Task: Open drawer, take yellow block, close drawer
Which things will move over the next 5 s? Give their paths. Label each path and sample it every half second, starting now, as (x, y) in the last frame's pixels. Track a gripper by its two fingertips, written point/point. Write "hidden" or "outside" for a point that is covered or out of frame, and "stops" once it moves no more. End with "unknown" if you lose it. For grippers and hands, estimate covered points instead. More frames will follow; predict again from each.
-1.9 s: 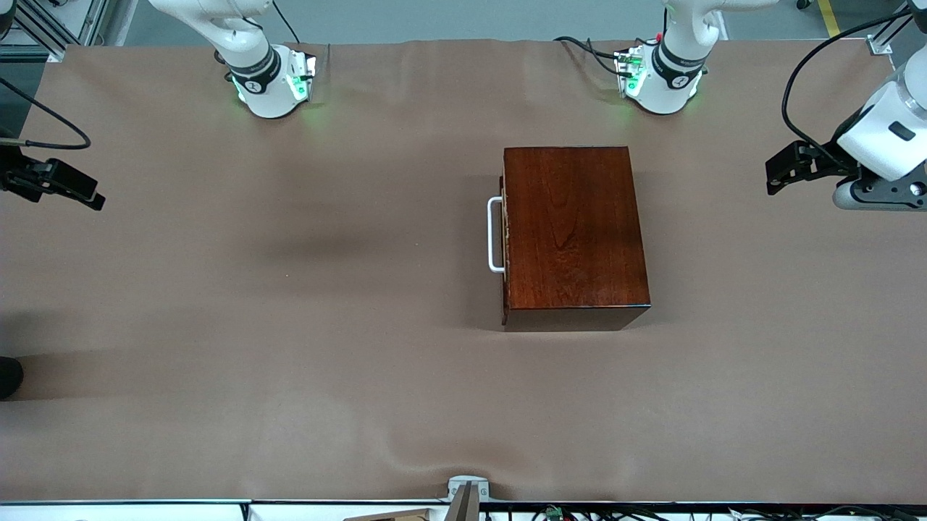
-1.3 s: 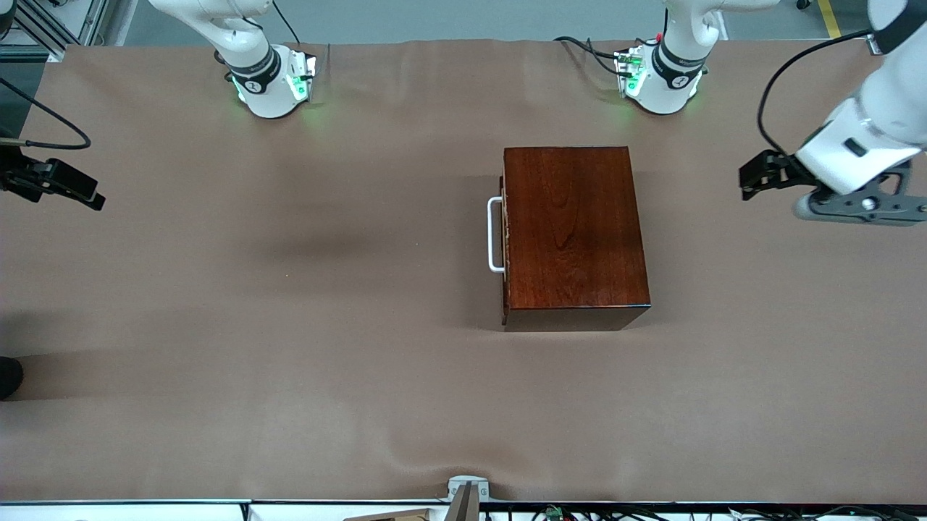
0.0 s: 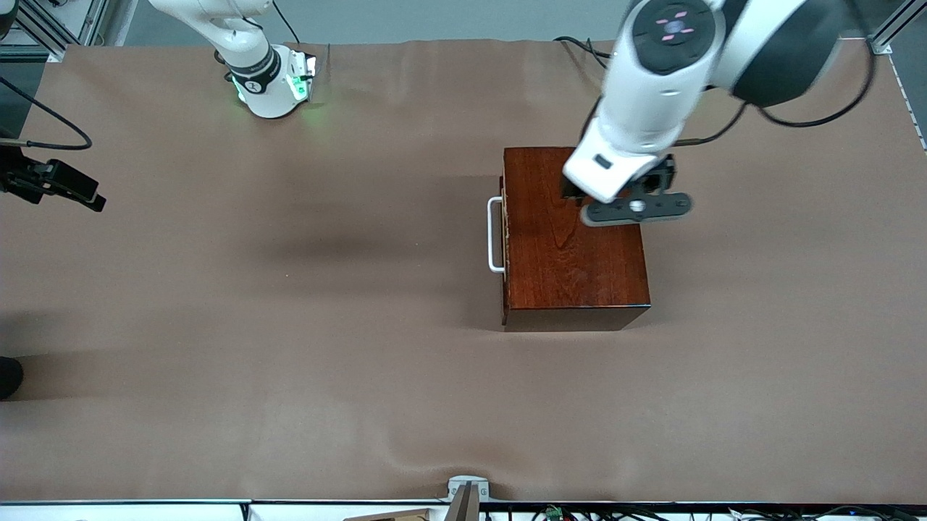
wooden drawer with white handle: (565, 239) (565, 239) (565, 239) (565, 239) (565, 239) (565, 239) (565, 239) (565, 239) (563, 239) (557, 239) (545, 239)
robot's left gripper: (577, 202)/(634, 197) (503, 223)/(553, 215) (462, 233)/(508, 224) (444, 232)/(488, 225) (445, 235)/(487, 226) (450, 240)/(489, 230) (455, 238)/(494, 229) (458, 239)/(496, 231) (453, 242)/(491, 234) (445, 244)/(483, 235) (428, 245)/(467, 236)

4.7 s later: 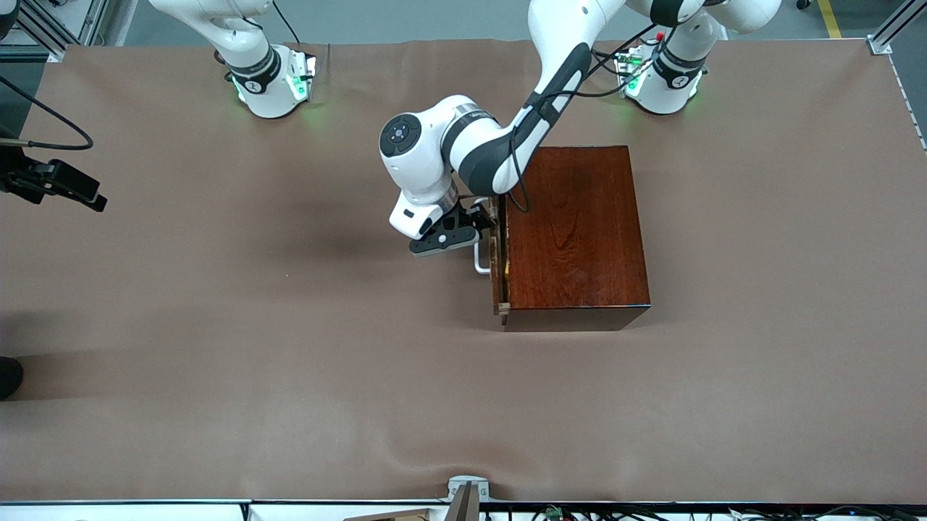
wooden drawer with white handle: (553, 239) (539, 239) (526, 239) (515, 239) stops
yellow block: hidden (497, 268) (490, 268) (480, 269) stops
robot's left gripper: (439, 245)/(478, 236) (421, 246)/(461, 236) (414, 246)/(454, 237) (396, 241)/(437, 235) (384, 241)/(425, 236) (383, 251)/(425, 245) (405, 275)/(452, 263) (519, 304)/(559, 277) (625, 308)/(660, 273) (719, 290)/(761, 260) (746, 266)/(799, 247)
robot's right gripper: (44, 198)/(101, 206) (44, 198)/(101, 206) (44, 198)/(101, 206) (44, 198)/(101, 206) (44, 198)/(101, 206) (44, 199)/(101, 206) (44, 199)/(101, 206) (57, 200)/(114, 205) (162, 201)/(210, 218) (298, 197)/(329, 233) (411, 191)/(426, 234)

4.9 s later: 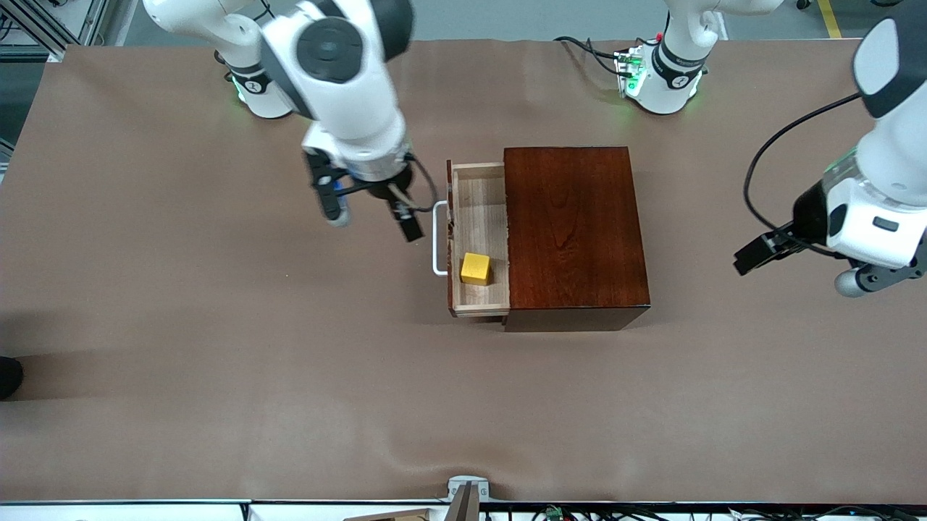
yellow block: (475, 269) (475, 269) (475, 269) (475, 269) (475, 269) (475, 268) (473, 254) (471, 240) (366, 234) (246, 237) (153, 255)
robot's left gripper: (740, 270)/(791, 248) (761, 240)/(820, 239) (757, 227)/(817, 235) (749, 226)/(809, 235) (749, 226)/(808, 235) (749, 226)/(808, 235) (748, 226)/(808, 235) (747, 227)/(807, 233) (699, 225)/(757, 220) (630, 214)/(683, 200) (535, 209)/(582, 188)
robot's right gripper: (396, 191)/(413, 233) (465, 194)/(472, 237) (474, 218)/(479, 260) (473, 241)/(476, 281) (471, 248)/(473, 288) (473, 252)/(475, 284) (475, 257)/(476, 280) (467, 229)/(469, 254) (376, 212)/(390, 238) (221, 237)/(245, 257) (121, 247)/(150, 259)

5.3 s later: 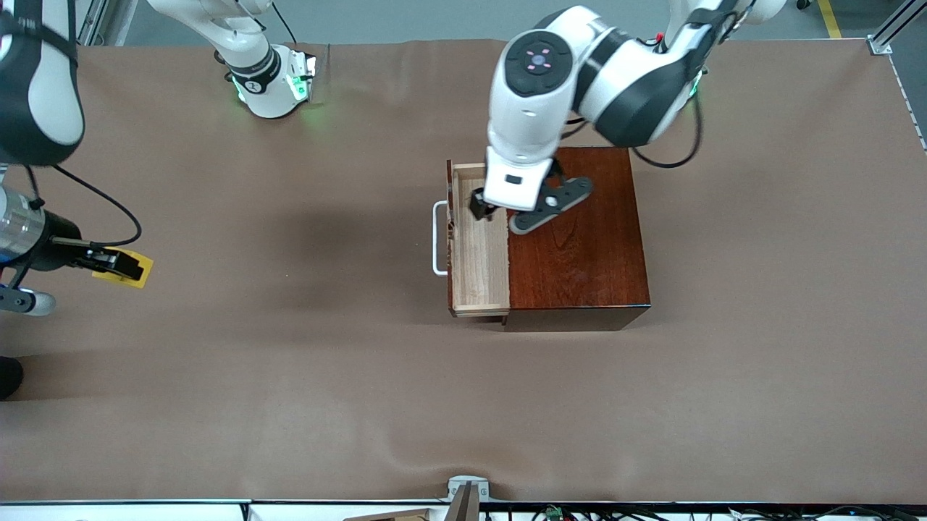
wooden drawer with white handle: (511, 239) (511, 239) (511, 239) (511, 239) (511, 239) (511, 239) (523, 239) (541, 239) (557, 239) (565, 239) (565, 239)
yellow block: (125, 268) (149, 292) (183, 299) (199, 302) stops
robot's left gripper: (486, 217)/(528, 192) (426, 242)/(454, 209) (420, 252)/(428, 215) (424, 254)/(425, 215) (432, 258)/(433, 220) (442, 253)/(442, 215) (452, 250)/(452, 211) (470, 250)/(469, 209) (491, 250)/(487, 209) (498, 249)/(494, 209) (496, 243)/(492, 201)
robot's right gripper: (108, 269)/(137, 274) (135, 294)/(161, 294) (176, 304)/(198, 304) (187, 304)/(208, 304) (180, 308)/(210, 309) (123, 282)/(167, 281) (73, 225)/(123, 227) (68, 194)/(122, 198) (64, 189)/(118, 192) stops

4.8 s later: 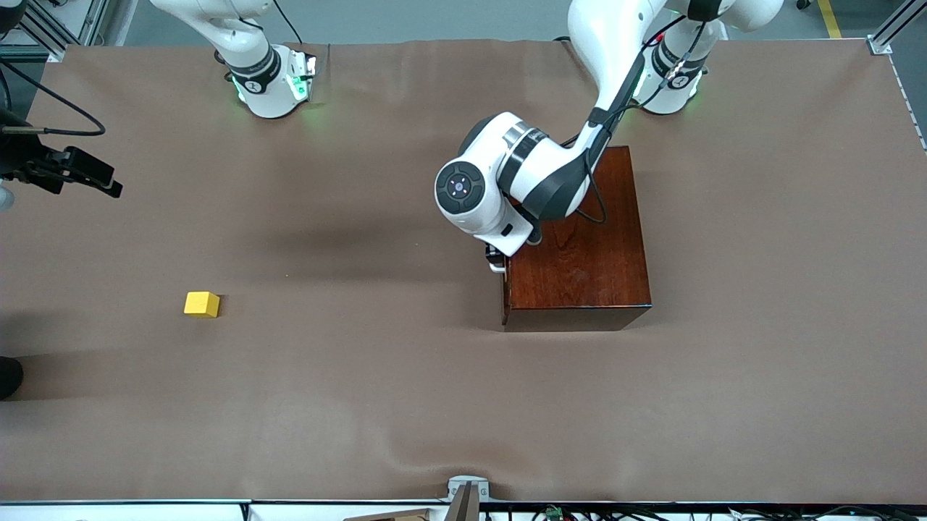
robot's left gripper: (499, 248)/(494, 208) (494, 235)/(490, 191) (547, 266)/(549, 218) (655, 300)/(658, 249) (741, 294)/(751, 243) (790, 260)/(812, 214) (805, 240)/(839, 203) (797, 209)/(847, 187) (774, 185)/(835, 178) (784, 164)/(849, 167) (782, 163)/(848, 166)

